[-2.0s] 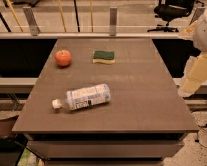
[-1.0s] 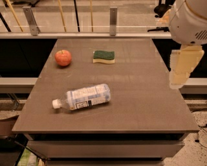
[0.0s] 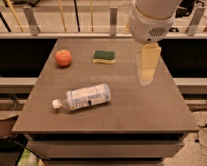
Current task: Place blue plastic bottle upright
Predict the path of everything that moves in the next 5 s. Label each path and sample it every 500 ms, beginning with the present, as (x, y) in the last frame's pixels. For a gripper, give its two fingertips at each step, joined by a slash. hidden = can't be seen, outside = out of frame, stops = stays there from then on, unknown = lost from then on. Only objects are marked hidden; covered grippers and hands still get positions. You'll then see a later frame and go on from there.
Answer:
robot gripper: (145, 84)/(125, 32) (134, 89)/(120, 41) (126, 94)/(116, 48) (120, 97)/(113, 54) (112, 100)/(106, 57) (103, 105)/(97, 62) (96, 111)/(89, 69) (93, 116)/(86, 74) (91, 116)/(84, 78) (89, 112)/(84, 83) (87, 106)/(84, 91)

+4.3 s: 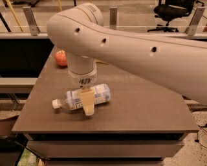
clear blue plastic bottle: (84, 98) (84, 97) (83, 97) (85, 96) (92, 92) (102, 85) (108, 78) (108, 74) (109, 71) (109, 69) (110, 66)
robot gripper: (90, 114)/(84, 81) (88, 108)/(84, 88) (87, 106)/(84, 91) (89, 105)/(86, 90) (95, 102)/(92, 87) (104, 96)/(100, 81) (110, 89)/(106, 73) (110, 86)/(107, 68) (110, 84)/(107, 66) (109, 84)/(107, 64) (109, 83)/(108, 62)

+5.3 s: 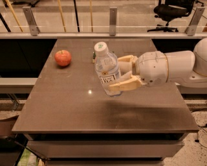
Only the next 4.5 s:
clear blue plastic bottle: (108, 70) (106, 70) (102, 66) (98, 67) (96, 71) (94, 75) (93, 77) (92, 76) (91, 75) (75, 69)
robot gripper: (106, 88)/(105, 67) (103, 86)/(102, 68) (98, 82)/(98, 64) (94, 82)/(94, 65) (91, 84)/(93, 68) (89, 88)/(92, 72) (88, 89)/(91, 74) (87, 88)/(90, 73) (86, 87)/(89, 71) (88, 99)/(95, 63)

